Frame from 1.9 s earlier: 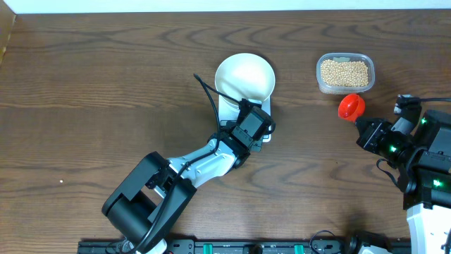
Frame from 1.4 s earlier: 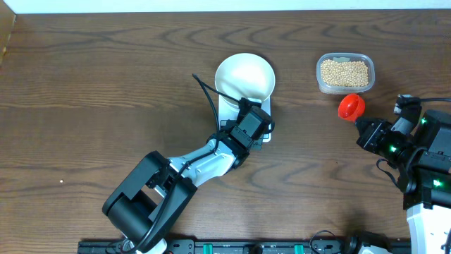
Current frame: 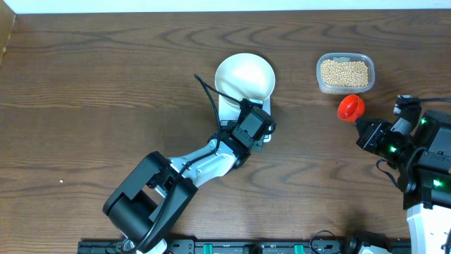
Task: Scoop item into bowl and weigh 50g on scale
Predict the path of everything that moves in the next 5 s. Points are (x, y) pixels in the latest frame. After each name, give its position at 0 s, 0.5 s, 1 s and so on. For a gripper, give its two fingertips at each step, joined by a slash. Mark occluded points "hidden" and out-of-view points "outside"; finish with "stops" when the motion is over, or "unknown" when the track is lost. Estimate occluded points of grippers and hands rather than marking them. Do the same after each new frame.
red measuring scoop: (353, 110) (353, 110) (353, 110) (363, 96) (377, 76) (392, 50) (398, 47) (399, 59) (393, 68) stops
robot's left gripper: (248, 128)/(249, 128) (246, 129)/(247, 129) (236, 134)/(237, 134) (214, 111)/(215, 111) (120, 87)/(122, 87) (102, 65)/(103, 64) (117, 46)/(118, 45) (134, 78)/(154, 73) (130, 93)/(164, 85) (155, 107)/(190, 107) (169, 114)/(200, 126)
robot's right gripper: (358, 120)/(358, 120) (358, 120)/(358, 120) (358, 120)/(358, 120) (362, 116)/(362, 116) (382, 82)/(382, 82) (397, 51)/(397, 51) (403, 51)/(403, 51) (402, 66)/(402, 66) (396, 74)/(396, 74) stops

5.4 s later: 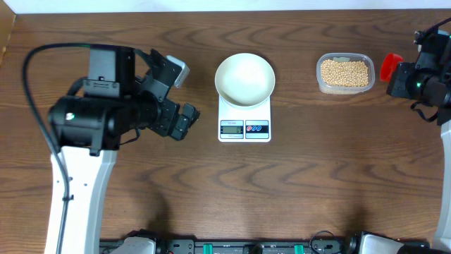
robot's left gripper: (162, 97)/(197, 115) (174, 104)/(203, 128) (179, 100)/(209, 119) (180, 101)/(211, 119) (180, 101)/(211, 119) (180, 101)/(211, 119) (181, 100)/(212, 119) (193, 104)/(222, 126) stops

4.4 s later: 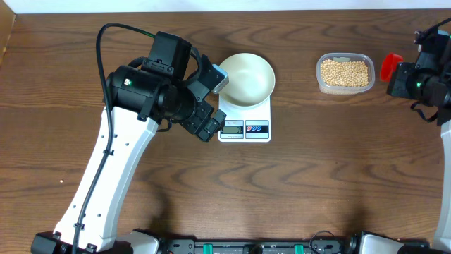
red measuring scoop: (393, 68) (393, 68) (392, 70) (390, 71) (387, 69) (380, 67) (370, 66) (362, 70) (362, 72) (358, 74) (353, 76)
robot's right gripper: (396, 75)/(396, 75) (396, 75)/(396, 75) (396, 75)/(396, 75) (394, 79)/(394, 79) (390, 73)/(390, 73) (384, 70)/(384, 70) (372, 70)/(372, 70) (367, 73)/(367, 73) (364, 73)/(364, 73) (359, 77)/(359, 77) (346, 80)/(346, 80)

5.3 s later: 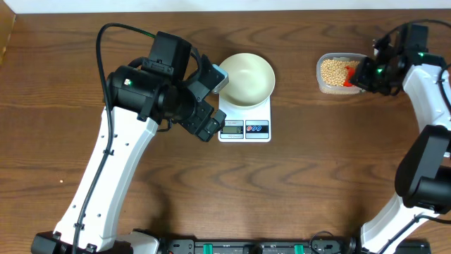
red measuring scoop: (352, 76) (350, 76) (350, 76) (353, 74) (359, 71) (364, 64) (372, 56) (367, 50) (338, 47) (288, 45) (256, 47)
robot's right gripper: (352, 79)/(352, 79) (349, 79)/(349, 79) (359, 80)/(359, 80) (365, 77)/(365, 77) (372, 75)/(372, 75) (379, 72)/(379, 72) (389, 64)/(389, 64) (393, 62)/(393, 62) (346, 44)/(346, 44) (291, 43)/(291, 43) (271, 51)/(271, 51)

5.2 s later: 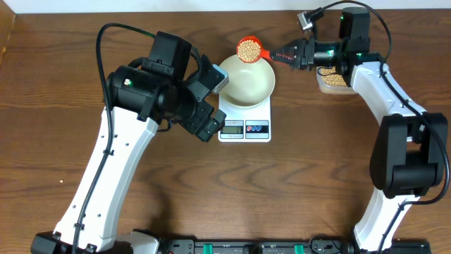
red measuring scoop: (253, 51) (252, 64) (256, 75) (253, 75) (249, 75) (251, 70) (252, 65) (259, 59) (326, 49) (353, 74) (352, 73)
robot's right gripper: (271, 55)/(271, 55) (269, 67)/(269, 67) (269, 77)/(269, 77) (266, 78)/(266, 78) (257, 80)/(257, 80) (256, 79)/(256, 79) (260, 72)/(260, 72) (267, 66)/(267, 66) (334, 59)/(334, 59) (359, 78)/(359, 78) (355, 77)/(355, 77)

